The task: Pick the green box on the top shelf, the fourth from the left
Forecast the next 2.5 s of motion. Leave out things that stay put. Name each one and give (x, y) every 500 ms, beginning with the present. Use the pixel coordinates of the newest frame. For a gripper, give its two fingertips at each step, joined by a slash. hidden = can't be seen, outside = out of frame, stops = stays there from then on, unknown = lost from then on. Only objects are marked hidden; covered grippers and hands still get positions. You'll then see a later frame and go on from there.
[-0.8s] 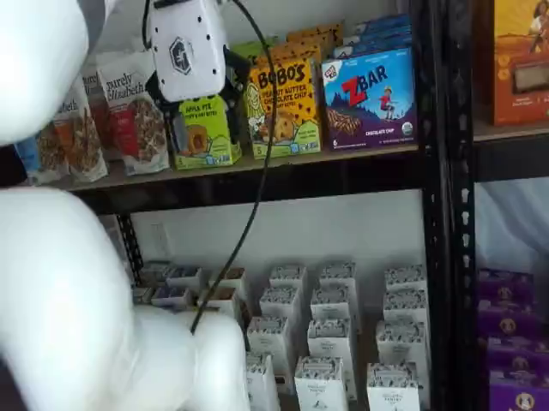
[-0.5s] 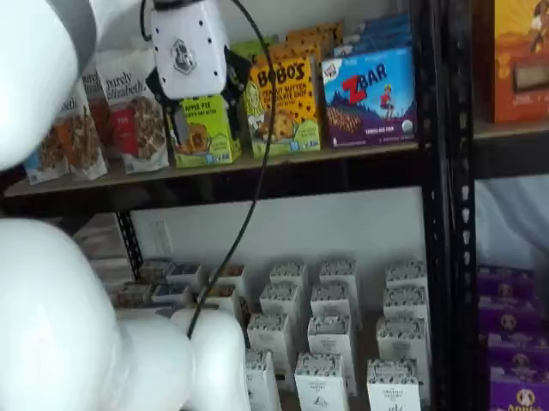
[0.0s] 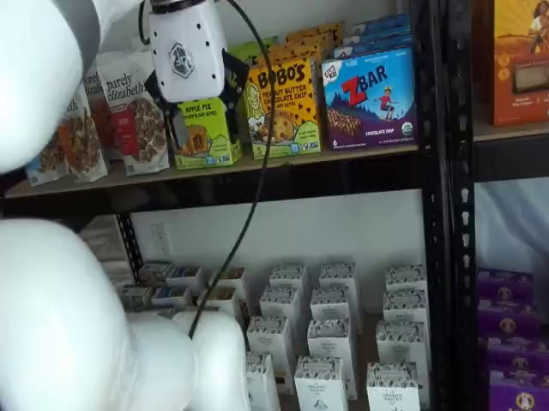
white robot gripper with black fingers: (178, 149)/(234, 142) (176, 141)/(229, 136) (172, 133)/(223, 128) (165, 124)/(215, 118) (160, 116)/(209, 108) (159, 111)/(207, 103)

